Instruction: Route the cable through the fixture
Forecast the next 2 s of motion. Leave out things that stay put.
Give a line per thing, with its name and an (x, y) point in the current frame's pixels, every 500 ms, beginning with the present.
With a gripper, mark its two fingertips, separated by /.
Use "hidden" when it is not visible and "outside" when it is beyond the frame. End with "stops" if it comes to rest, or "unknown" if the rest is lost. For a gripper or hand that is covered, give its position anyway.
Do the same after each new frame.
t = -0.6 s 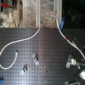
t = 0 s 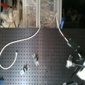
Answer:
robot's right gripper: (79, 33)/(79, 33) (74, 35)/(74, 35) (70, 39)/(70, 39) (69, 38)/(69, 37) (66, 37)/(66, 37)

